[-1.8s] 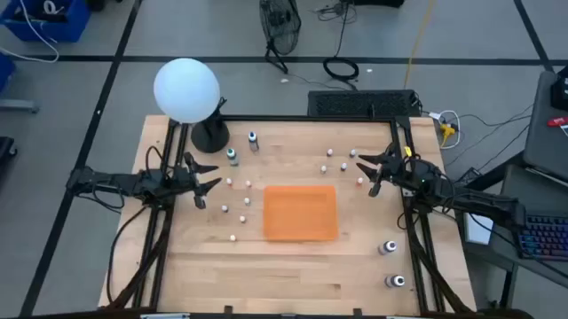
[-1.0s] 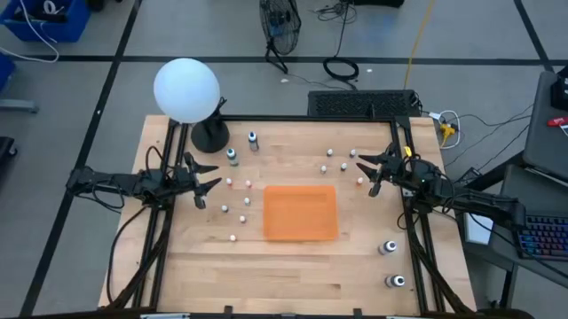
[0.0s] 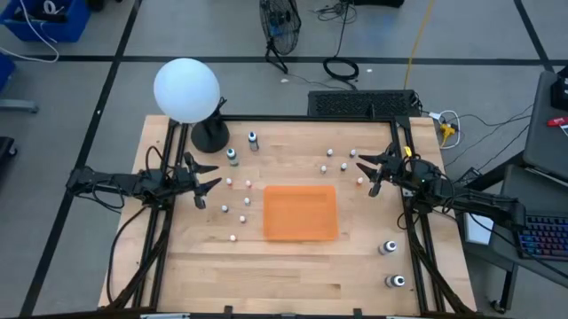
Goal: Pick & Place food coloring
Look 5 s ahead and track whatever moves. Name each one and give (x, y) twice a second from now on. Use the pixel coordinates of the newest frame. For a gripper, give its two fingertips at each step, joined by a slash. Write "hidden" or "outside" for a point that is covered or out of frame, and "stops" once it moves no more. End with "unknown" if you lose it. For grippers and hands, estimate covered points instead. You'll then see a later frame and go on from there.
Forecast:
robot's right gripper: (354, 165)/(357, 159) (354, 165)/(357, 159) (354, 165)/(357, 159) (354, 166)/(356, 161) (354, 166)/(355, 162) (359, 161)/(361, 157) (364, 174)/(370, 166) (356, 177)/(362, 168) (359, 184)/(365, 175) stops

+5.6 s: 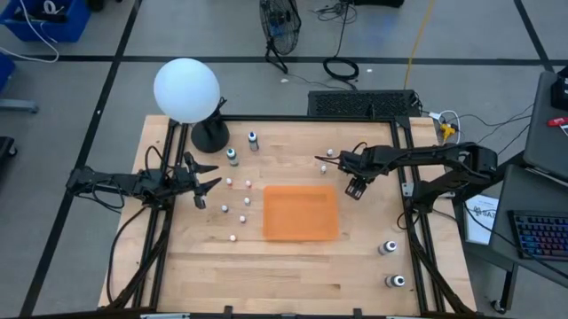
robot's right gripper: (357, 183)/(362, 175) (357, 182)/(362, 176) (359, 180)/(360, 178) (341, 175)/(342, 173) (313, 189)/(313, 186) (311, 214)/(311, 212) (317, 210)/(317, 208) (317, 212)/(318, 204) (333, 164)/(337, 155) (350, 145)/(359, 136) (351, 157)/(359, 149)

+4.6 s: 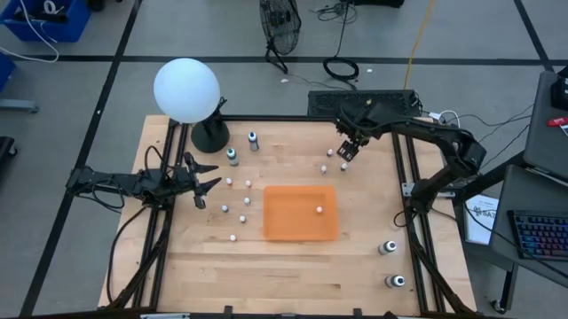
robot's right gripper: (350, 148)/(358, 138) (350, 156)/(358, 148) (347, 158)/(355, 151) (347, 159)/(355, 151) (347, 158)/(355, 150) (347, 155)/(355, 147) (348, 155)/(355, 148) stops

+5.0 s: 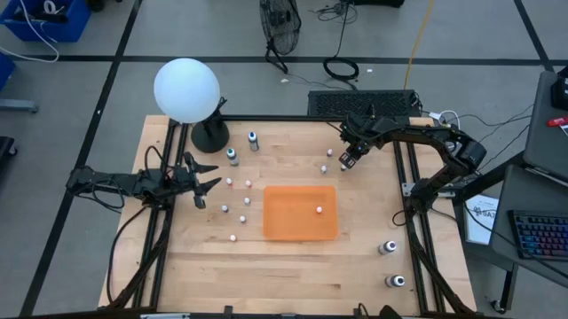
robot's right gripper: (351, 152)/(353, 150) (343, 153)/(344, 151) (316, 173)/(316, 171) (319, 221)/(319, 219) (314, 228)/(314, 226) (315, 234)/(316, 227) (315, 216)/(317, 207) (340, 162)/(345, 154) (342, 166)/(348, 157) (339, 171)/(345, 162) (341, 170)/(346, 162)

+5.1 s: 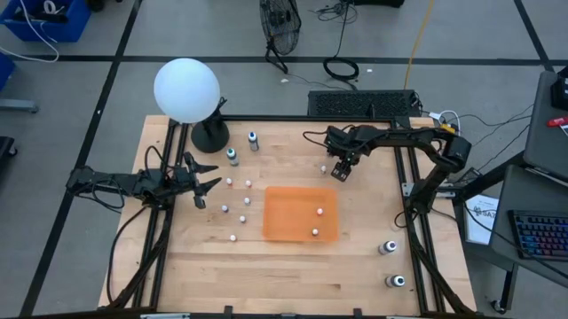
robot's right gripper: (342, 169)/(347, 160) (343, 166)/(345, 162) (341, 166)/(343, 164) (323, 197)/(323, 194) (321, 227)/(321, 224) (323, 229)/(323, 224) (324, 227)/(326, 217) (322, 175)/(326, 166) (327, 147)/(332, 139) (326, 157)/(331, 149) (327, 157)/(331, 150)

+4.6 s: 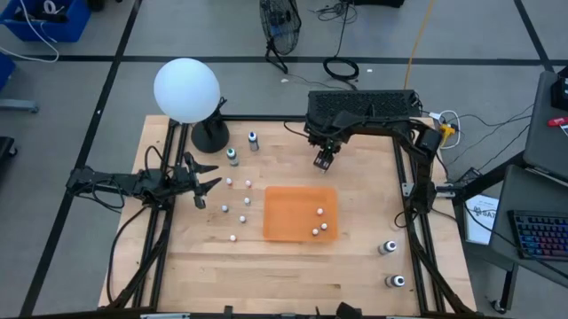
robot's right gripper: (326, 157)/(331, 149) (328, 156)/(331, 150) (329, 154)/(330, 153) (328, 190)/(329, 188) (328, 204)/(328, 202) (327, 208)/(327, 204) (331, 207)/(332, 198) (326, 173)/(328, 165) (322, 168)/(325, 157) stops

